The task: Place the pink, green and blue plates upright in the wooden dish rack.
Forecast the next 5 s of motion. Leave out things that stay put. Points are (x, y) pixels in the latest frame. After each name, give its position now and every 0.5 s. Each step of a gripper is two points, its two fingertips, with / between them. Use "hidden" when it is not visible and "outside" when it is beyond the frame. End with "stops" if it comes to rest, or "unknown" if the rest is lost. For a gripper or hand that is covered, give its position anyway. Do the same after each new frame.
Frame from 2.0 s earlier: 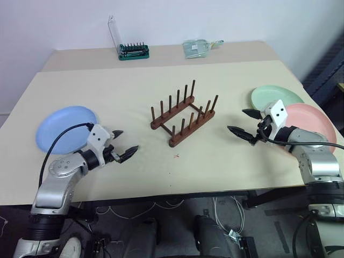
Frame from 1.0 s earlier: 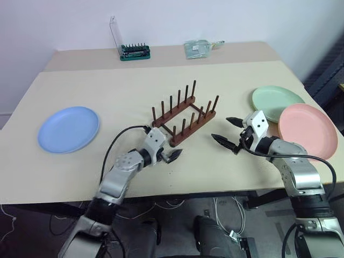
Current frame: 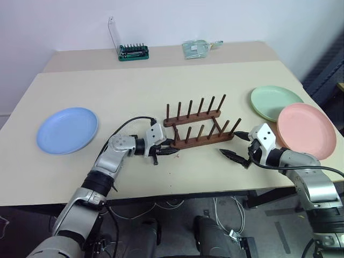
wooden dish rack: (200, 125) (198, 126) (196, 119) (194, 112) stops
pink plate: (307, 131) (307, 131) (307, 131) (307, 131) (307, 131) (307, 131) (307, 124) (282, 84) (227, 64) (230, 82) (226, 91)
left gripper: (176, 141)/(180, 150) (166, 138)/(172, 156) (167, 134)/(172, 145) (168, 130)/(171, 134) (181, 138)/(183, 141) (202, 153)/(203, 157) (200, 151)/(201, 155) (196, 147)/(197, 152) (181, 138)/(182, 141) stops
right gripper: (233, 133)/(219, 149) (236, 135)/(224, 151) (230, 131)/(223, 141) (224, 127)/(221, 131) (248, 132)/(242, 134) (291, 142)/(277, 145) (288, 137)/(286, 139) (272, 100)/(269, 102) (229, 63)/(226, 65) (235, 64)/(232, 66) (294, 58)/(273, 59)

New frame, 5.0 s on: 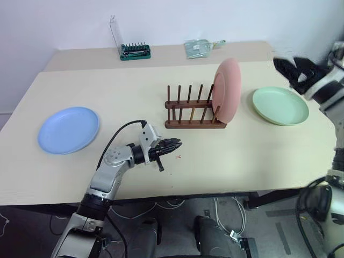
pink plate: (226, 91) (221, 90) (221, 90) (226, 90) (226, 90) (234, 91) stops
green plate: (281, 106) (274, 103) (285, 100) (285, 5) (195, 53) (202, 74) (199, 90) stops
blue plate: (67, 130) (67, 130) (67, 130) (67, 130) (67, 130) (67, 130) (67, 130) (67, 130) (67, 130) (66, 130) (99, 101)
left gripper: (181, 140)/(182, 143) (183, 141)/(185, 144) (183, 141)/(185, 144) (184, 141)/(186, 145) (177, 139)/(179, 142) (169, 137)/(171, 140) (168, 139)/(170, 141) (126, 99)/(143, 104) (41, 138)/(43, 152) (47, 146)/(49, 150) (72, 110)/(75, 114)
right gripper: (294, 58)/(273, 59) (270, 115)/(259, 125) (273, 114)/(270, 117) (284, 5)/(281, 10) (199, 54)/(196, 56) (203, 69)/(200, 71) (200, 68)/(196, 69) (208, 38)/(190, 66) (153, 84)/(146, 114) (154, 87)/(147, 116) (155, 84)/(150, 103)

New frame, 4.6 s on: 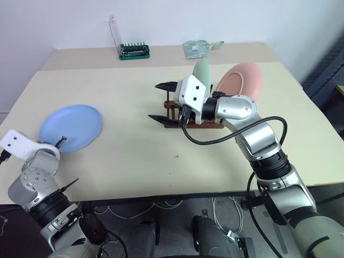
blue plate: (70, 128) (106, 94) (141, 59) (144, 45) (153, 48) (167, 61) (175, 65) (179, 69) (178, 80) (172, 90) (175, 90)
left gripper: (49, 142)/(52, 146) (78, 102)/(81, 106) (107, 62)/(110, 66) (61, 55)/(67, 62) (81, 85)/(92, 94) (135, 117)/(151, 126) (137, 121)/(152, 131) (138, 123)/(153, 133) (138, 126)/(153, 136) (140, 125)/(155, 136) (146, 127)/(160, 138)
right gripper: (155, 87)/(148, 115) (155, 84)/(150, 100) (155, 81)/(153, 85) (149, 71)/(148, 76) (155, 58)/(152, 62) (166, 52)/(163, 54) (175, 49)/(171, 52) (179, 51)/(176, 54) (183, 58)/(176, 60) (190, 49)/(172, 45) (205, 23)/(198, 24)

